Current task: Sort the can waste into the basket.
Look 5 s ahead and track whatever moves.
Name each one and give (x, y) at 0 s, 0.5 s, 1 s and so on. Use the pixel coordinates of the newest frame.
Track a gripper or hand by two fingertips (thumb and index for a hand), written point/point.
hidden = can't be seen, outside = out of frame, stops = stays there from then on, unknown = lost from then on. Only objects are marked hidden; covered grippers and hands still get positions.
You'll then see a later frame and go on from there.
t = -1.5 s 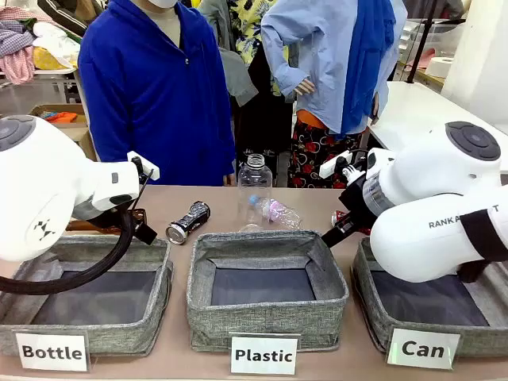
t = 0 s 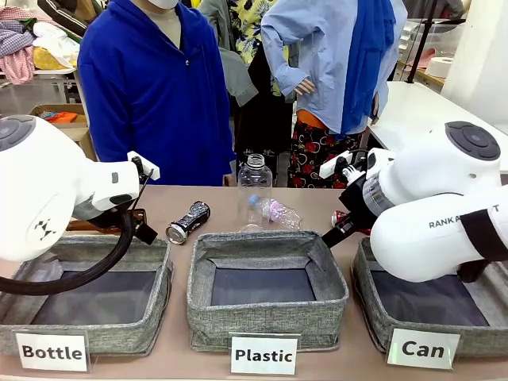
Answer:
dark brown glass bottle: hidden hidden (386, 210) (386, 210) (386, 210) (386, 210) (384, 208) (381, 206) (332, 189) (253, 163) (174, 174)
hand on the right: (225, 183)/(233, 187) (225, 183)/(233, 187) (225, 183)/(233, 187) (238, 181)/(246, 184) (260, 177)/(268, 179) (281, 174)/(291, 174) (315, 179)/(315, 183) (353, 186)/(339, 195) (325, 174)/(311, 189) (254, 150)/(247, 171) (217, 155)/(218, 171)
robot's left gripper: (154, 241)/(127, 222) (167, 208)/(141, 200) (22, 157)/(37, 169) outside outside outside outside (134, 174)/(112, 182) (170, 184)/(143, 181) (163, 179)/(136, 175) (70, 156)/(56, 158)
robot's right gripper: (352, 222)/(325, 241) (377, 207)/(343, 205) (453, 167)/(448, 132) outside outside outside stops

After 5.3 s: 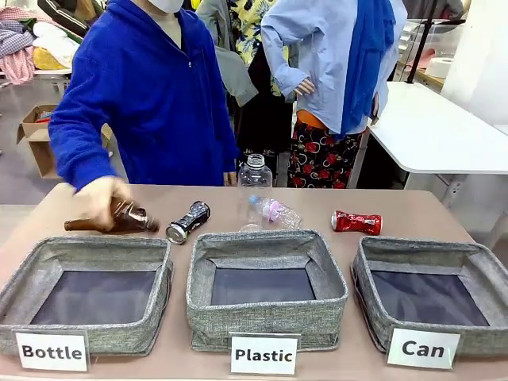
dark brown glass bottle: (127, 216) (98, 286) (95, 280) (94, 276) stops
black soda can: (188, 222) (188, 222) (188, 222) (188, 222) (188, 222) (188, 222) (188, 222) (188, 222) (184, 215) (158, 194) (93, 222)
small plastic bottle with blue cap: (275, 211) (275, 211) (275, 211) (275, 211) (275, 211) (275, 211) (275, 211) (275, 211) (280, 208) (303, 198) (293, 246)
hand on the left: (131, 201)/(109, 227) (98, 266)/(76, 292) (169, 180)/(165, 192) (191, 143)/(195, 150) (187, 143)/(192, 150) (193, 147)/(198, 154) (200, 149)/(205, 156) (203, 147)/(207, 154) (205, 149)/(210, 158) (206, 152)/(212, 161) (200, 154)/(205, 165)
hand on the right: (225, 183)/(233, 187) (220, 181)/(221, 187) (216, 182)/(220, 187) (214, 180)/(218, 186) (216, 180)/(220, 186) (221, 182)/(227, 187) (238, 179)/(247, 185) (263, 176)/(278, 187) (263, 199)/(293, 201) (287, 189)/(309, 190) (304, 188)/(317, 201)
robot's left gripper: outside outside outside (78, 151)/(52, 148) (159, 186)/(135, 176) (195, 195)/(173, 190) (206, 222)/(185, 217) (195, 227)/(192, 226) (196, 223)/(192, 222) (174, 187)/(166, 182) (69, 273)/(78, 258)

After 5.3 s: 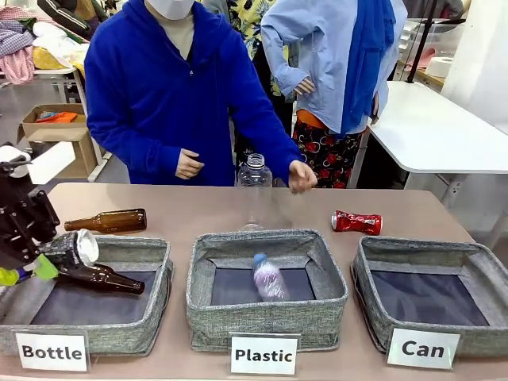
amber glass bottle: (110, 221) (110, 221) (110, 221) (110, 221) (110, 221) (110, 221) (111, 221) (125, 206) (122, 195) (94, 238) (80, 295)
black soda can: (54, 256) (89, 240) (290, 220) (430, 240) (467, 243) (460, 224) (454, 283) (450, 291) stops
small plastic bottle with blue cap: (271, 283) (271, 280) (256, 286) (247, 290) stops
hand on the left: (198, 155)/(203, 165) (198, 152)/(204, 161) (190, 159)/(195, 166) (186, 165)/(190, 171) (164, 174)/(164, 183) (131, 185)/(125, 202) (120, 205)/(115, 226) (129, 194)/(123, 220) (128, 182)/(117, 211) (104, 225)/(82, 254) (96, 273)/(74, 301)
hand on the right: (302, 176)/(313, 185) (228, 184)/(234, 188) outside outside outside outside outside outside outside outside outside
robot's left gripper: (52, 275)/(64, 259) (102, 258)/(113, 240) (328, 243)/(338, 223) (455, 240)/(464, 220) (490, 277)/(490, 259) (479, 250)/(471, 212) (474, 253)/(467, 216) (470, 248)/(461, 207) (449, 241)/(432, 204) (368, 232)/(351, 198) (338, 218)/(322, 185)

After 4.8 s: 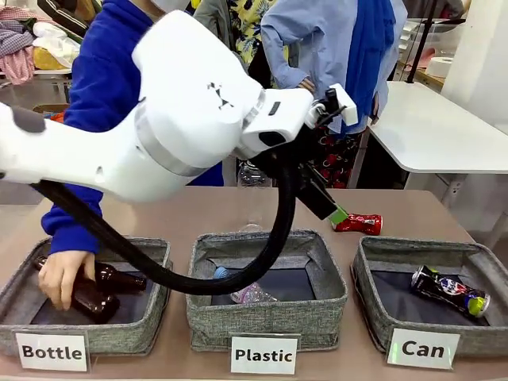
large clear plastic bottle: (254, 194) (254, 194) (254, 194) (254, 194) (254, 194) (254, 194) (254, 193) (255, 192) (260, 214) (270, 251) (270, 262)
hand on the left: (92, 279)/(67, 309) (102, 264)/(84, 288) (157, 186)/(153, 199) (191, 140)/(195, 146) (194, 141)/(198, 148) (200, 144)/(204, 153) (224, 160)/(226, 178) (248, 176)/(248, 203) (263, 203)/(259, 234) (271, 238)/(261, 271) (239, 196)/(236, 216)
robot's left gripper: (348, 218)/(331, 185) (334, 225)/(319, 193) (283, 220)/(275, 194) (131, 197)/(135, 191) (11, 169)/(31, 185) (44, 167)/(60, 180) (39, 166)/(55, 180) stops
robot's right gripper: outside outside outside (461, 219)/(468, 173) (467, 216)/(478, 164) (467, 219)/(478, 167) (466, 220)/(478, 168) (466, 218)/(476, 168) (436, 202)/(410, 188) (445, 210)/(415, 199) (410, 203)/(391, 204)

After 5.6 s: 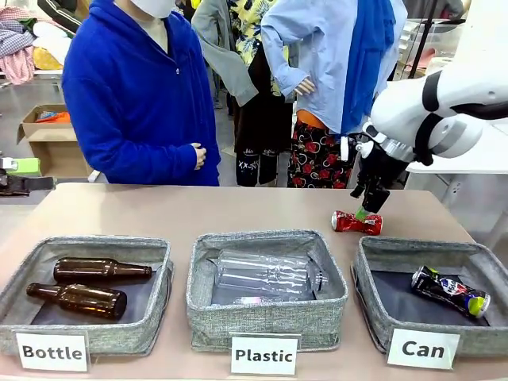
red soda can: (356, 222) (356, 222) (356, 223) (359, 221) (361, 220) (363, 218) (396, 180) (445, 226) (438, 244) (431, 262) (427, 273)
hand on the left: (200, 145)/(206, 151) (198, 146)/(203, 152) (198, 147)/(202, 152) (202, 146)/(206, 151) (206, 144)/(209, 150) (210, 143)/(213, 149) (210, 144)/(211, 150) stops
robot's right gripper: (355, 197)/(357, 216) (357, 203)/(360, 222) (353, 216)/(354, 237) (352, 230)/(353, 235) (354, 230)/(354, 232) (360, 222)/(360, 228) (393, 184)/(394, 191) (434, 232)/(442, 241) (432, 236)/(442, 246) (431, 225)/(448, 245) (427, 223)/(448, 250)

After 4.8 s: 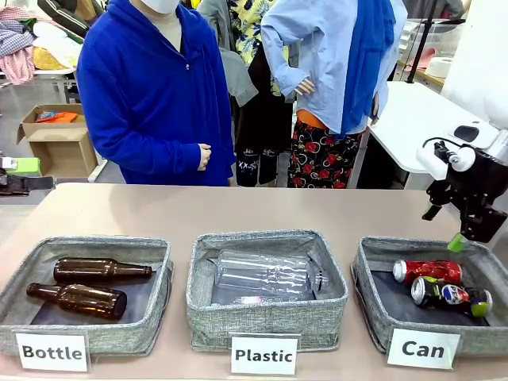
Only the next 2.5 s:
robot's right gripper: (429, 221)/(452, 248) (424, 222)/(434, 232) (403, 172)/(407, 153) (401, 178)/(405, 160) stops

